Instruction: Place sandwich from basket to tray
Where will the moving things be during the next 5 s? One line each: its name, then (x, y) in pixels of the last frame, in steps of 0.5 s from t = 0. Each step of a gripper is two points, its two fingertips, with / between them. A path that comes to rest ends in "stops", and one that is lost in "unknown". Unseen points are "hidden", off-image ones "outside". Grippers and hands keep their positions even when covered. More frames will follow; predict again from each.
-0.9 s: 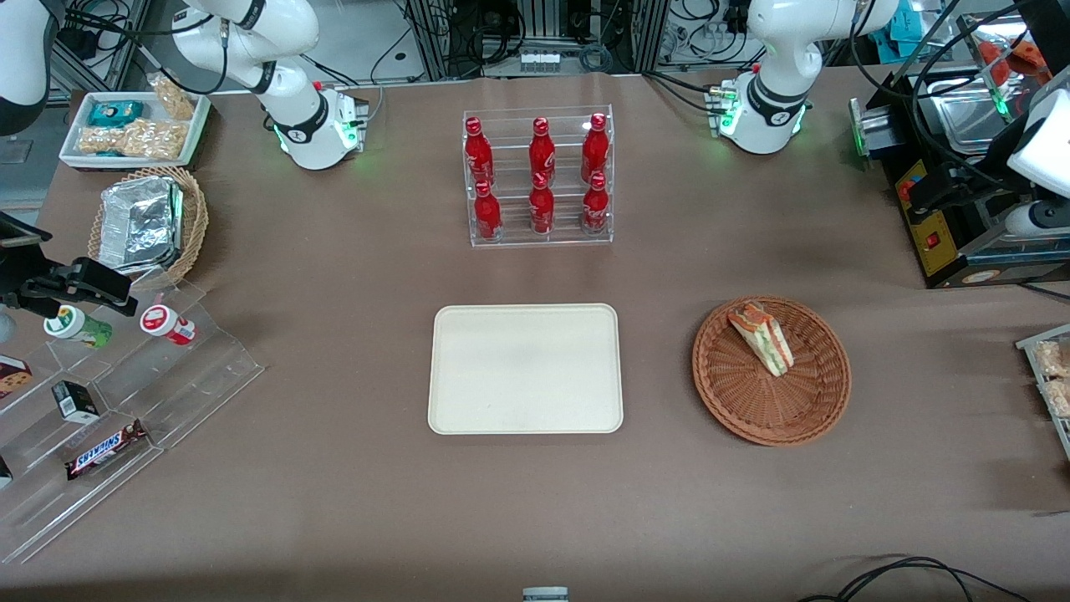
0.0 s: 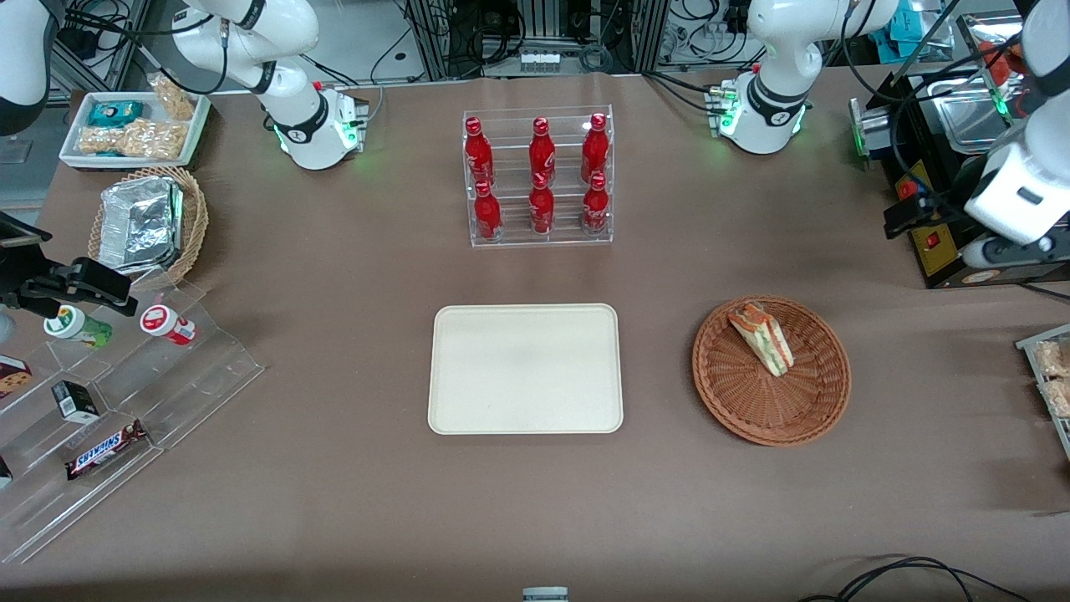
wrapped triangular sandwich: (762, 338) (762, 338) (762, 338) (762, 338) (762, 338) hidden hidden hidden (538, 378) (525, 364) (523, 362)
gripper: (889, 233)/(954, 225) (840, 300)/(885, 277) (779, 336)/(812, 307) (754, 347)/(786, 320) (746, 345)/(773, 321) (762, 334)/(769, 328) (712, 309)/(719, 306) (591, 332)/(598, 331) (536, 358)/(546, 358) (502, 343)/(534, 343) (575, 324)/(631, 315)

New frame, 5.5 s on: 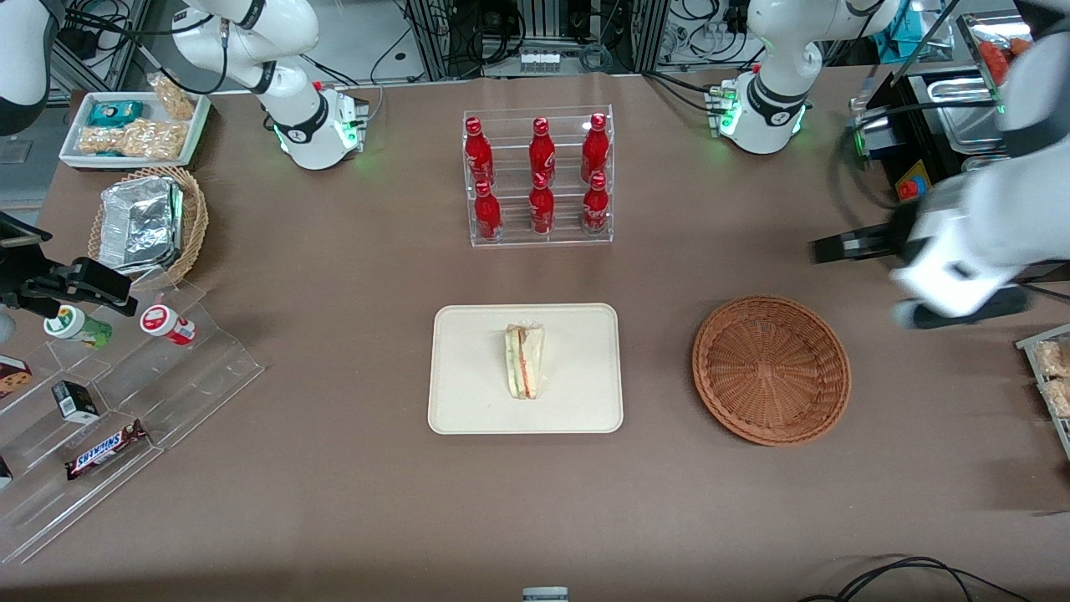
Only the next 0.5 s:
gripper: (820, 253)/(884, 241) (866, 230)/(932, 219)

